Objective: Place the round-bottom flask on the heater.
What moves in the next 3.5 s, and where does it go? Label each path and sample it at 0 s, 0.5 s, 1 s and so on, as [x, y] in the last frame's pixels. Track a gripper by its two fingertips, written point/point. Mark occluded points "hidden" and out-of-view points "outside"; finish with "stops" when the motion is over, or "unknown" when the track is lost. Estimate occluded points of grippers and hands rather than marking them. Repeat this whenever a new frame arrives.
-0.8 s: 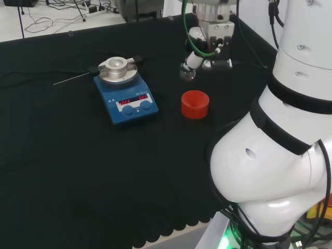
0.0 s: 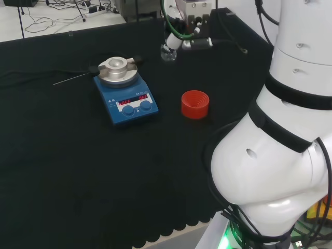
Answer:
round-bottom glass flask: [170, 50] [150, 47] [131, 45] [118, 50] [115, 54] stops
robot gripper: [169, 33]/[182, 39] [148, 29]/[161, 35] [128, 27]/[142, 33] [114, 32]/[128, 37] [112, 36]/[126, 41] stops

